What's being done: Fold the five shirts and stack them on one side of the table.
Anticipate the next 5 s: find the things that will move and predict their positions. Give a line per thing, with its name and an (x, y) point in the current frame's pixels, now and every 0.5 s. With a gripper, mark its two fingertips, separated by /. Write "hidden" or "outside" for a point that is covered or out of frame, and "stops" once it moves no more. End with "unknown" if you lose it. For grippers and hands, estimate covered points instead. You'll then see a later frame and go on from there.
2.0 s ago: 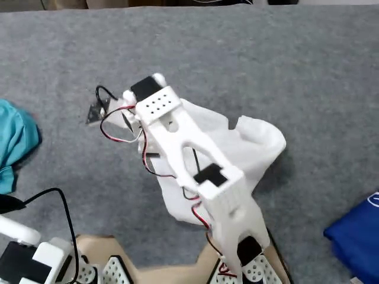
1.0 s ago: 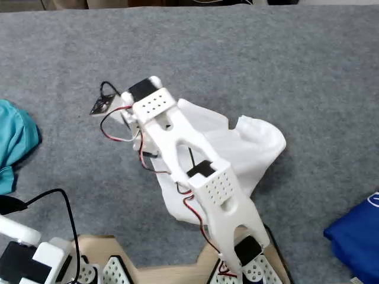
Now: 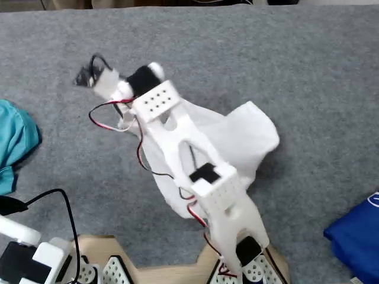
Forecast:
white printed T-shirt: (201, 150) (169, 114) (161, 112) (200, 135) (227, 149) (233, 151) (233, 151) (233, 151) (233, 151) (233, 151) (220, 150)
left gripper: (28, 208)/(0, 231) (28, 208)/(0, 231) (36, 199)/(0, 219) (71, 182)/(27, 198) (118, 186)/(70, 189) (111, 185)/(63, 191) (96, 187)/(50, 197) (82, 190)/(38, 203) (74, 192)/(31, 206) stops
right gripper: (131, 120)/(136, 116) (117, 56)/(123, 50) (156, 18)/(162, 14) (281, 102)/(287, 100) (339, 151)/(344, 151) (279, 117)/(293, 115) (239, 110)/(255, 106) (210, 114)/(227, 109) (194, 114)/(208, 110) (197, 111)/(204, 108) (145, 79)/(152, 75)

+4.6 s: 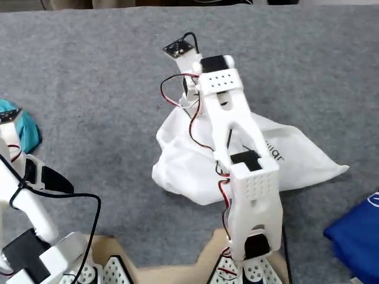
white printed T-shirt: (233, 151) (217, 149) (200, 150) (177, 163) (176, 164) (211, 151) (239, 149) (245, 150) stops
left gripper: (74, 192)/(31, 206) (74, 192)/(31, 206) (73, 191)/(30, 205) (69, 185)/(27, 200) (72, 184)/(29, 199) (80, 188)/(34, 200) (90, 195)/(44, 202) (124, 210)/(81, 199) (155, 211)/(120, 186) (169, 194)/(146, 173) (156, 179)/(148, 172)
right gripper: (198, 110)/(204, 108) (132, 71)/(139, 67) (100, 45)/(108, 40) (205, 71)/(212, 68) (286, 96)/(292, 95) (330, 112)/(335, 113) (362, 110)/(367, 113) (343, 109)/(353, 112) (319, 111)/(332, 114) (311, 113)/(325, 116) (308, 111)/(321, 115)

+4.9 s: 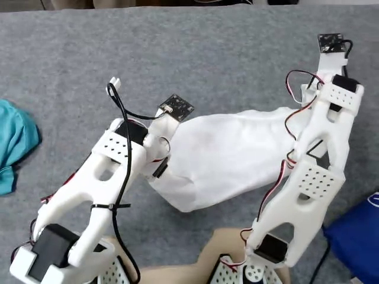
white printed T-shirt: (244, 151) (243, 152) (243, 153) (243, 152) (225, 106) (203, 50) (180, 60) (156, 88) (201, 30) (123, 61) (159, 104)
left gripper: (155, 173)/(149, 170) (161, 200)/(142, 179) (164, 201)/(142, 182) (152, 187)/(144, 181) (108, 125)/(102, 123) (58, 51)/(50, 51) (60, 50)/(53, 50) (76, 66)/(70, 66) (7, 145)/(3, 147) (28, 80)/(22, 81) (64, 106)/(59, 106)
right gripper: (308, 111)/(321, 115) (308, 112)/(320, 115) (308, 112)/(316, 114) (308, 112)/(314, 114) (330, 68)/(336, 70) (357, 13)/(364, 14) (317, 3)/(324, 2) (260, 3)/(266, 2) (332, 52)/(341, 49) (282, 41)/(289, 40) (267, 71)/(273, 71)

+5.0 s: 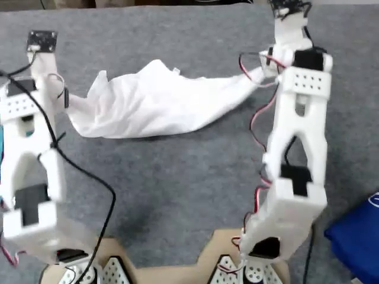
white printed T-shirt: (159, 104) (149, 88) (153, 73) (154, 82) (151, 126) (149, 134) (152, 135) stops
left gripper: (64, 106)/(59, 106) (68, 59)/(62, 60) (62, 74)/(56, 75) (64, 92)/(59, 93) (79, 116)/(73, 117) (74, 130)/(69, 131) (63, 142)/(57, 143) (51, 148)/(46, 150) (45, 148)/(40, 150) stops
right gripper: (267, 71)/(273, 71) (251, 38)/(257, 38) (263, 44)/(269, 44) (264, 60)/(270, 60) (249, 93)/(255, 93) (248, 97)/(258, 97) (230, 98)/(245, 96) (174, 108)/(189, 101) (120, 118)/(133, 107) (121, 123)/(133, 112) (128, 132)/(139, 122)

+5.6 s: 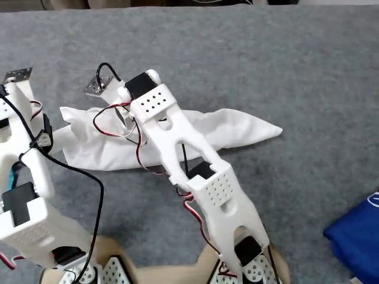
white printed T-shirt: (154, 135) (154, 135) (154, 135) (154, 135) (154, 135) (154, 135) (154, 135) (154, 135) (155, 133) (157, 130) (141, 131)
left gripper: (50, 145)/(44, 147) (51, 148)/(45, 149) (52, 150)/(47, 152) (53, 153)/(48, 154) (55, 152)/(49, 154) (55, 152)/(50, 154) (55, 152)/(50, 153) (56, 151)/(50, 153) (48, 137)/(43, 138) (39, 118)/(34, 120) (27, 80)/(22, 82)
right gripper: (137, 143)/(146, 134) (137, 135)/(147, 125) (137, 127)/(149, 117) (136, 125)/(149, 114) (130, 146)/(142, 134) (132, 146)/(142, 136) (136, 141)/(144, 133) (140, 135)/(145, 131) (173, 90)/(179, 85) (213, 35)/(220, 29) (226, 25)/(233, 18)

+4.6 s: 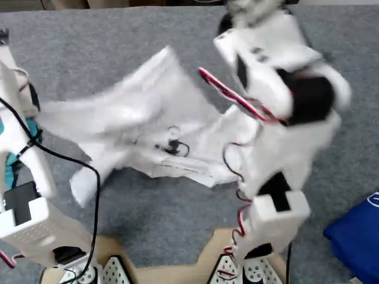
white printed T-shirt: (158, 130) (137, 131) (146, 140) (145, 140) (143, 141) stops
left gripper: (37, 114)/(32, 116) (24, 71)/(19, 73) (30, 104)/(25, 106) (62, 100)/(53, 102) (94, 96)/(82, 98) (126, 92)/(110, 93) (120, 97)/(107, 96) (117, 105)/(104, 104) (116, 105)/(104, 104) (109, 105)/(104, 104) (108, 102)/(103, 101)
right gripper: (221, 24)/(229, 18) (227, 25)/(235, 18) (227, 88)/(240, 85) (237, 93)/(250, 92) (246, 99)/(260, 100) (256, 105)/(269, 107) (256, 105)/(269, 107) (256, 105)/(269, 107) (257, 104)/(271, 106) (240, 106)/(257, 106) (243, 114)/(260, 115)

